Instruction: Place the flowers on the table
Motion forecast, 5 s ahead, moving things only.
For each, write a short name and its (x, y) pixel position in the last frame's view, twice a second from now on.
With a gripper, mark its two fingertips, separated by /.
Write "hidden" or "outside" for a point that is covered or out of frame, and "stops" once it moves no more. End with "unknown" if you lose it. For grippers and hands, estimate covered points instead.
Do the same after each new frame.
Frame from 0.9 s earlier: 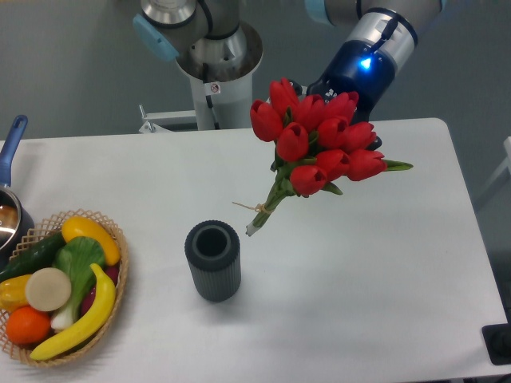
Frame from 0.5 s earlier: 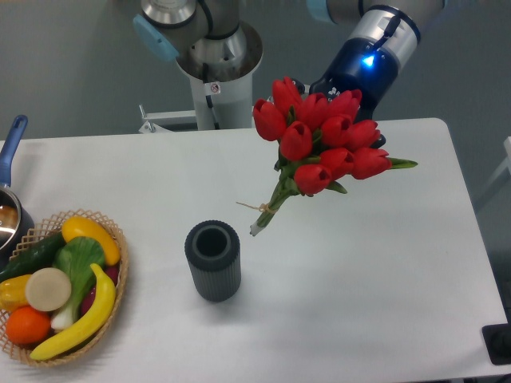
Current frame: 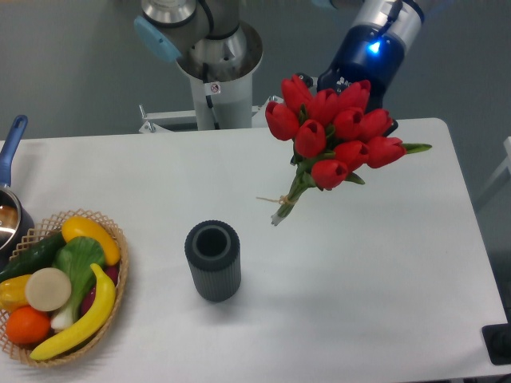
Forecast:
red tulip bouquet: (332, 140) (335, 135) (345, 144) (347, 165) (336, 201) (333, 236) (339, 252) (338, 261) (337, 266) stops
gripper: (327, 179)/(297, 163) (335, 168)/(305, 159) (356, 161)/(327, 158) (369, 166)/(343, 163) (357, 197)/(337, 189) (353, 233)/(335, 222) (361, 247)/(344, 236) (359, 258)/(342, 246) (363, 263)/(339, 245) (381, 248)/(341, 226) (390, 192)/(351, 167)

